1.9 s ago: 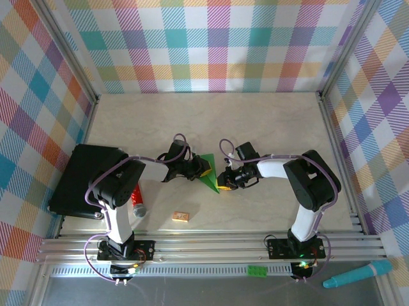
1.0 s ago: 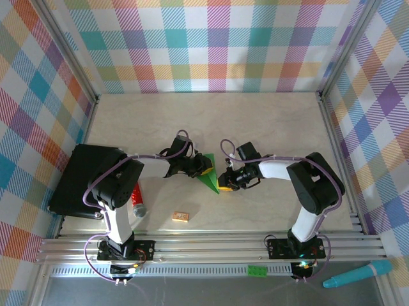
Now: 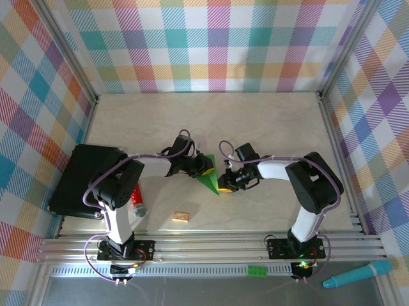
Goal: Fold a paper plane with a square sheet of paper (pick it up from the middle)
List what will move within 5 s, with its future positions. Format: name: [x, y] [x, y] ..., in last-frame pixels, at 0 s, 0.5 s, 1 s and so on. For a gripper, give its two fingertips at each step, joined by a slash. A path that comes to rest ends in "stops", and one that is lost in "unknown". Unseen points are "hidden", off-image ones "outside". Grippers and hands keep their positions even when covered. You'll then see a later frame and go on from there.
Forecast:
robot's right gripper: [216, 189]/[219, 190] [217, 191]/[218, 192] [217, 192]/[219, 192] [217, 192]/[219, 192] [217, 191]/[219, 192] [217, 182]/[222, 183] [216, 179]/[219, 180] [216, 180]/[219, 181] [217, 182]/[219, 183] [217, 182]/[219, 183] [224, 169]/[228, 170]

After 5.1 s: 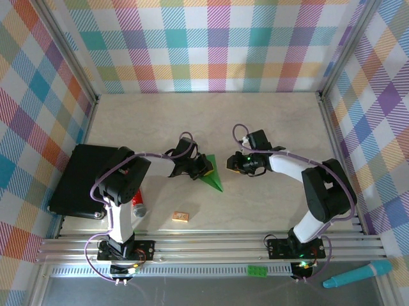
robot's right gripper: [226, 167]/[230, 169] [222, 170]/[224, 171] [219, 177]/[220, 178] [218, 180]/[220, 181] [219, 180]/[222, 181] [222, 177]/[226, 179] [222, 181]/[226, 183] [221, 184]/[225, 186] [221, 188]/[224, 189] [221, 191]/[223, 192] [221, 193]/[223, 193]

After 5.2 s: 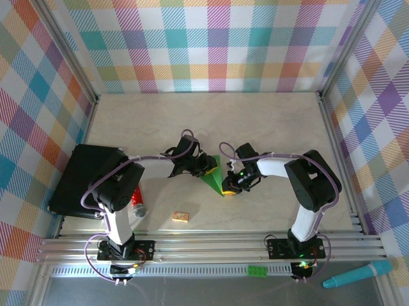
green folded paper plane: [212, 172] [211, 171] [210, 169] [210, 169] [207, 169] [206, 166] stops
robot's left gripper: [215, 169]/[218, 167] [205, 178]/[207, 177] [206, 178]/[206, 178] [207, 176]/[209, 175] [212, 172]/[213, 171] [212, 169]/[213, 168] stops
robot's right gripper: [222, 193]/[223, 193] [222, 193]/[223, 193] [220, 189]/[222, 190] [220, 190]/[222, 190] [220, 186]/[221, 186] [219, 183]/[219, 183] [218, 180]/[222, 180] [218, 179]/[222, 180] [218, 182]/[221, 182] [219, 184]/[221, 185] [220, 185]/[221, 185]

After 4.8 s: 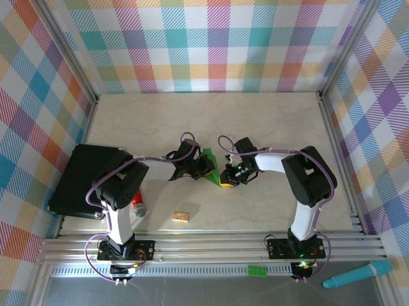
robot's left gripper: [213, 168]/[214, 168] [211, 168]/[212, 167] [212, 168]/[213, 167] [211, 169]/[212, 168] [212, 169]/[213, 168] [212, 169]/[212, 169] [212, 169]/[212, 169] [212, 169]/[212, 169] [212, 169]/[212, 168] [210, 167]/[211, 166] [201, 157]/[202, 156]
robot's right gripper: [220, 185]/[221, 185] [220, 185]/[221, 185] [220, 185]/[221, 185] [220, 184]/[222, 184] [218, 176]/[220, 177] [215, 178]/[216, 179] [221, 189]/[222, 189] [219, 181]/[221, 182] stops

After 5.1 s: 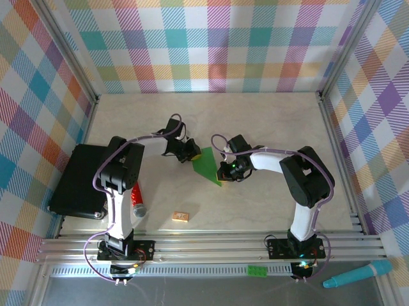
green folded paper plane: [206, 164] [206, 164] [207, 164] [207, 164] [207, 163] [206, 161] [203, 156] [204, 153] [201, 151] [187, 149] [183, 153]
robot's left gripper: [198, 155]/[199, 154] [191, 146]/[192, 145] [174, 136]/[179, 133] [177, 171]/[187, 162] [180, 169]/[191, 160] [191, 165]/[200, 158] [207, 159]/[212, 155] [209, 155]/[212, 154] [207, 158]/[208, 158] [188, 149]/[188, 149] [187, 162]/[187, 162]
robot's right gripper: [220, 181]/[220, 181] [219, 180]/[220, 180] [216, 167]/[223, 170] [215, 157]/[221, 159] [213, 161]/[216, 162] [212, 156]/[213, 156] [211, 153]/[211, 153] [212, 150]/[213, 150] [219, 144]/[222, 148] [234, 141]/[242, 145] [247, 142]/[258, 147]

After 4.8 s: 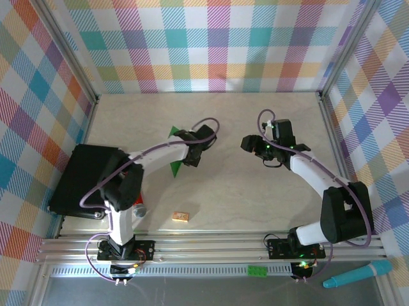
green folded paper plane: [177, 150] [191, 159] [194, 159] [196, 161] [199, 163] [202, 164] [205, 166] [214, 167] stops
robot's left gripper: [184, 156]/[184, 156] [191, 165]/[192, 166] [191, 165]/[194, 168] [202, 168]/[208, 172] [194, 171]/[200, 172] [186, 167]/[189, 167] [195, 171]/[197, 170] [207, 173]/[207, 173] stops
robot's right gripper: [242, 144]/[252, 149] [255, 142]/[266, 147] [255, 145]/[266, 150] [255, 145]/[266, 151] [250, 145]/[260, 151] [246, 147]/[255, 153] [237, 155]/[245, 162] [226, 174]/[231, 179] [224, 176]/[227, 179] [223, 175]/[226, 178] [221, 172]/[224, 175]

